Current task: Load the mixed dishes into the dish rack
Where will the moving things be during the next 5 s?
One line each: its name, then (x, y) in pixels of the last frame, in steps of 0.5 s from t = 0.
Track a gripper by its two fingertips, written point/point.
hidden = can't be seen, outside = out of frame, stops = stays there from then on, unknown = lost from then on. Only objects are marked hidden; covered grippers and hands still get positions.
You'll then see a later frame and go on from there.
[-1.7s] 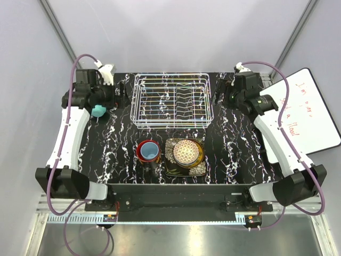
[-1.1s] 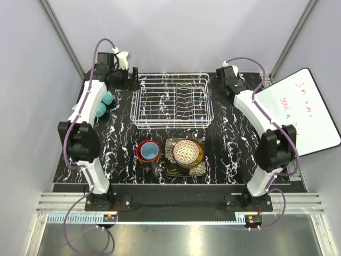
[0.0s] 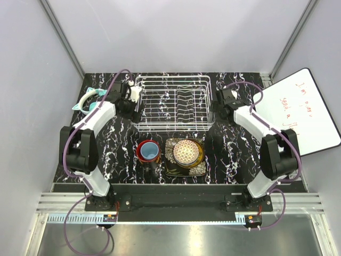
brown lattice-patterned bowl: (186, 152) (186, 152) (186, 152) (186, 152) (186, 152) (186, 152) (186, 152) (186, 152) (186, 151) (189, 137) (194, 120)
robot's left gripper: (126, 114)/(140, 121) (125, 119)/(139, 126) (127, 104)/(142, 111) (124, 95)/(139, 101) (123, 105)/(139, 111) stops
robot's right gripper: (212, 122)/(229, 125) (210, 125)/(227, 128) (209, 126)/(227, 129) (197, 138)/(211, 137) (194, 147)/(204, 145) (193, 151)/(199, 149) (195, 147)/(199, 146) (196, 148)/(198, 147) (196, 146)/(197, 146) (198, 131)/(198, 131) (204, 114)/(204, 113)

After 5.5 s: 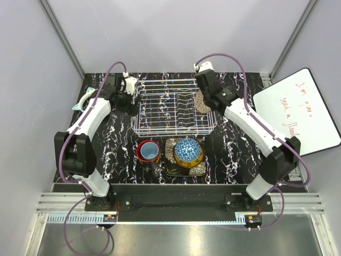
blue patterned bowl: (188, 149) (188, 149) (188, 149) (188, 149) (188, 149) (188, 149) (188, 149) (188, 149) (188, 149) (188, 150) (190, 142)
robot's right gripper: (215, 93)/(215, 93) (210, 87)/(210, 87) (213, 82)/(213, 82) (201, 93)/(201, 92) (196, 100)/(203, 94) (194, 101)/(207, 92) (201, 132)/(216, 129) (192, 152)/(203, 149) (193, 152)/(202, 151) (194, 151)/(196, 150) (200, 149)/(200, 149)

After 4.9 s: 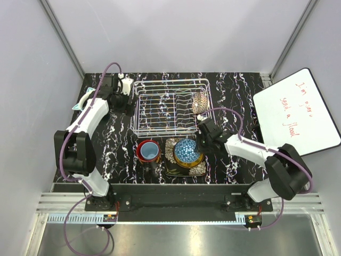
blue patterned bowl: (188, 150) (199, 111) (203, 116) (202, 119) stops
robot's left gripper: (118, 108)/(134, 113) (118, 108)/(134, 113) (118, 108)/(134, 113) (118, 107)/(134, 112) (118, 107)/(133, 112) (118, 108)/(133, 113) (117, 107)/(133, 112) (123, 103)/(137, 113) (162, 126)/(168, 143) (168, 132)/(173, 148) (169, 135)/(173, 151)
robot's right gripper: (197, 151)/(197, 151) (213, 109)/(213, 109) (216, 107)/(217, 107) (215, 109)/(215, 109) (211, 114)/(211, 113) (207, 123)/(213, 118) (204, 116)/(220, 110) (203, 148)/(215, 145) (196, 153)/(205, 152) (195, 155)/(204, 154) (197, 150)/(206, 150)

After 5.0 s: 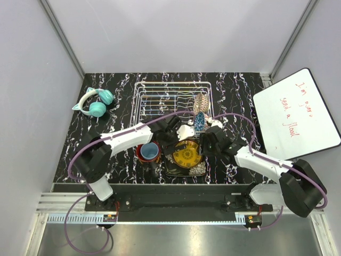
yellow round plate: (188, 154) (190, 154) (191, 154) (193, 153) (197, 154) (195, 155) (195, 152) (195, 135) (195, 95) (190, 89) hidden
robot's left gripper: (169, 135)/(173, 151) (169, 136)/(173, 152) (170, 136)/(174, 153) (173, 137)/(176, 153) (181, 138)/(183, 155) (179, 138)/(181, 154) (176, 121)/(182, 136) (145, 102)/(158, 113) (140, 103)/(153, 109) (136, 103)/(150, 107) (138, 106)/(151, 109)
robot's right gripper: (197, 150)/(205, 150) (197, 152)/(205, 152) (198, 152)/(205, 152) (199, 151)/(206, 152) (204, 148)/(210, 149) (203, 147)/(203, 147) (203, 149)/(203, 149) (203, 127)/(203, 127) (200, 84)/(200, 83) (190, 77)/(190, 77) (187, 105)/(187, 105)

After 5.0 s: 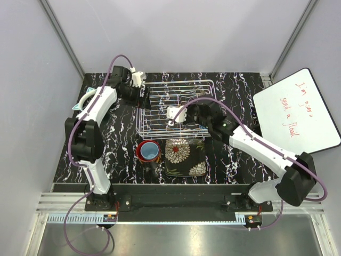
robot's left gripper: (138, 106)/(151, 109) (140, 101)/(150, 103) (139, 101)/(149, 103) (135, 101)/(145, 102) (132, 100)/(142, 101) (132, 100)/(142, 101) (132, 100)/(142, 101) (125, 88)/(137, 93) (150, 127)/(155, 139) (163, 133)/(165, 147) (164, 135)/(166, 149)
robot's right gripper: (186, 104)/(186, 104) (189, 111)/(189, 111) (186, 112)/(186, 112) (183, 112)/(183, 112) (187, 117)/(187, 117) (190, 125)/(189, 119) (191, 125)/(192, 107) (200, 129)/(217, 116) (202, 150)/(219, 149) (200, 156)/(215, 160) (197, 151)/(207, 154)

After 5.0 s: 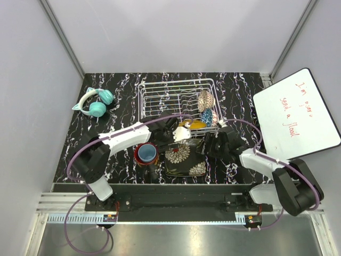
white wire dish rack: (179, 108) (177, 107) (180, 106) (181, 106) (182, 107) (183, 108) (183, 108) (183, 108) (179, 111) (177, 114) (177, 118)
brown lattice-patterned bowl: (206, 101) (204, 99) (205, 99) (206, 99) (207, 99) (208, 98) (208, 98) hidden (208, 110) (208, 113) (209, 119)
blue patterned bowl: (209, 117) (208, 115) (211, 115) (212, 115) (213, 115) (214, 114) (214, 114) (214, 114) (208, 123) (204, 132) (202, 138)
yellow round plate: (192, 124) (192, 123) (194, 123) (195, 123) (196, 123) (197, 123) (198, 123) hidden (184, 131) (183, 134) (181, 138)
black floral square plate: (185, 157) (183, 158) (181, 161) (179, 164) (185, 165) (193, 161) (197, 145) (199, 120) (199, 98) (199, 91) (199, 93)
robot's left gripper: (164, 135)/(166, 149) (163, 137)/(165, 150) (167, 137)/(169, 150) (168, 138)/(170, 150) (170, 136)/(173, 150) (163, 105)/(171, 118) (139, 113)/(151, 119) (138, 118)/(149, 123) (138, 116)/(144, 120) (138, 113)/(141, 116) (135, 116)/(140, 122)
robot's right gripper: (197, 151)/(207, 154) (195, 152)/(203, 154) (196, 155)/(202, 157) (195, 160)/(195, 160) (205, 158)/(205, 158) (211, 156)/(211, 156) (215, 135)/(215, 135) (217, 106)/(217, 106) (210, 81)/(210, 81) (208, 68)/(208, 68) (211, 71)/(211, 71)

